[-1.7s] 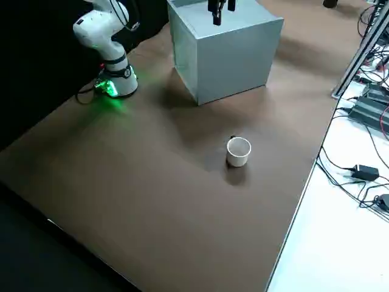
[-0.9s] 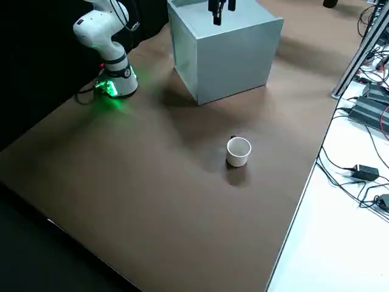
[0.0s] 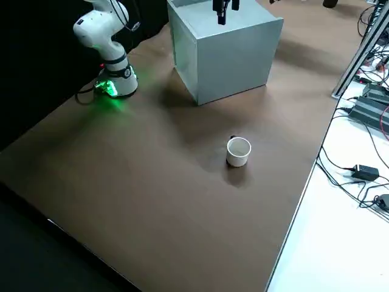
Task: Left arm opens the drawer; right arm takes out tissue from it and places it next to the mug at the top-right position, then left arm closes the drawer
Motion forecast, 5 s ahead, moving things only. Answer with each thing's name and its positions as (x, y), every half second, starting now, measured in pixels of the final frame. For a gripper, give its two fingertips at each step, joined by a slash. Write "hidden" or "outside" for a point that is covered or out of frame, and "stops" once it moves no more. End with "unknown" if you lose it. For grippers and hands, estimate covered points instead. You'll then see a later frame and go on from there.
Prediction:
right gripper: outside outside (266, 26)/(260, 17) (265, 27)/(259, 19) (265, 30)/(257, 21) (265, 32)/(256, 24) stops

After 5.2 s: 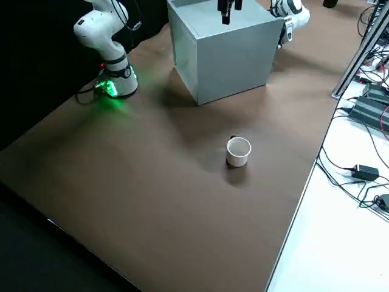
wooden drawer with grey front: hidden hidden hidden hidden (260, 25) (267, 23) (275, 21) (280, 20) stops
left gripper: (226, 24)/(238, 10) (226, 24)/(238, 10) (226, 24)/(238, 10) (226, 24)/(238, 10) (226, 24)/(238, 10) (236, 22)/(249, 8) (246, 20)/(259, 6) (255, 17)/(268, 4) (262, 11)/(275, 3) (270, 6)/(282, 1) (273, 5)/(286, 1)
right gripper: (260, 29)/(256, 26) (260, 29)/(257, 26) (263, 28)/(260, 25) (268, 26)/(265, 23) (273, 24)/(270, 21) (280, 21)/(277, 19) (287, 19)/(284, 17) (291, 18)/(288, 15) (293, 19)/(288, 14) (294, 19)/(287, 13) outside

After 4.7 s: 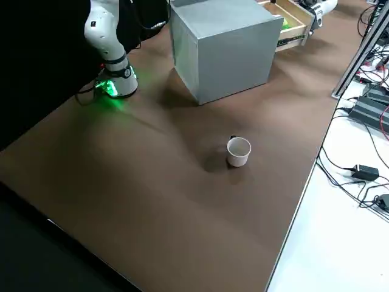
green and yellow tissue pack: (278, 24) (278, 24) (278, 24) (278, 24) (278, 24) (278, 23) (280, 21) (284, 18) (291, 14) (297, 9) (281, 40)
left gripper: (273, 3)/(285, 0) (274, 6)/(286, 1) (275, 10)/(287, 2) (275, 13)/(287, 4) (275, 21)/(284, 12) (275, 24)/(282, 16) (277, 21)/(282, 15) (282, 17)/(286, 12) (290, 11)/(293, 6) (297, 5)/(300, 1) (283, 36)/(286, 31)

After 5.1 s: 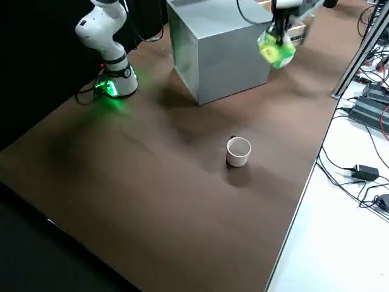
wooden drawer with grey front: (280, 20) (280, 20) (280, 20) (280, 20) (280, 20) (280, 20) (280, 20) (279, 20) (270, 23) (251, 28) hidden
green and yellow tissue pack: (277, 49) (266, 79) (259, 104) (259, 122) (257, 127) (255, 132) stops
left gripper: (278, 45)/(281, 40) (267, 76)/(270, 71) (260, 102)/(263, 98) (259, 120)/(262, 115) (257, 125)/(261, 120) (255, 128)/(259, 123) (256, 110)/(263, 99) (254, 89)/(265, 73) (231, 38)/(245, 19) (224, 22)/(238, 5) (224, 26)/(239, 10)
right gripper: outside outside outside outside outside outside outside outside (282, 12)/(279, 10) (264, 17)/(261, 14) (258, 19)/(255, 17)

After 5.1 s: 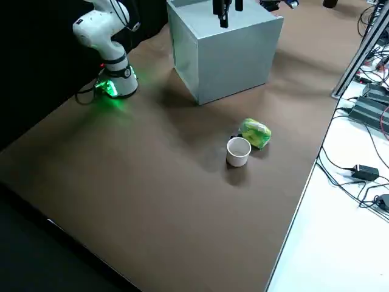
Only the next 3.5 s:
left gripper: (224, 27)/(239, 10) (223, 29)/(238, 13) (222, 31)/(237, 15) (220, 33)/(236, 17) (219, 34)/(233, 17) stops

